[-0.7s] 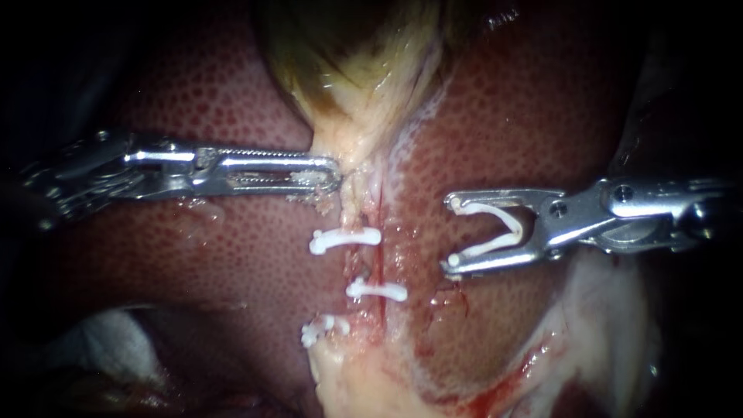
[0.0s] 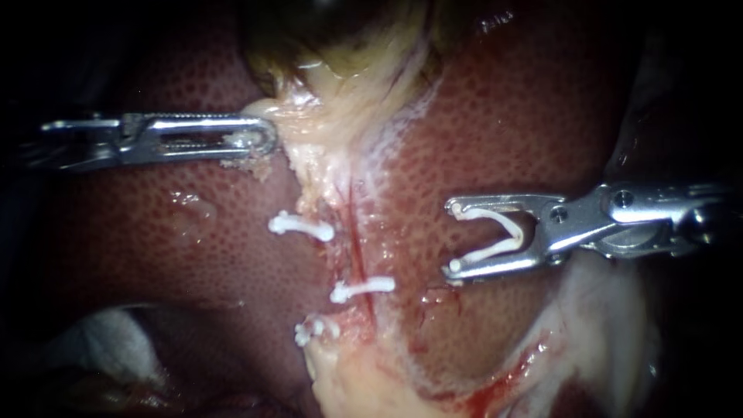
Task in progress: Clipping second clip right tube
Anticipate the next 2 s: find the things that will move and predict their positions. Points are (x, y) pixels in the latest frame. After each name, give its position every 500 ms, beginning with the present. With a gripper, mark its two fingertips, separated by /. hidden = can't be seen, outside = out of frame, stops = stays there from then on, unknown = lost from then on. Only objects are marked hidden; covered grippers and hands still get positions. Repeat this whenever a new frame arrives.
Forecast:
white surgical clip: (489, 236) (451, 248) (419, 262) (389, 278) (360, 293)
left gripper: (276, 130)/(275, 140) (270, 137)/(269, 147) (269, 142)/(268, 152) (271, 145)/(270, 156) (272, 149)/(271, 159)
right gripper: (448, 206)/(443, 274) (415, 219)/(408, 282) (385, 237)/(378, 293) (358, 257)/(352, 305) (331, 278)/(327, 317)

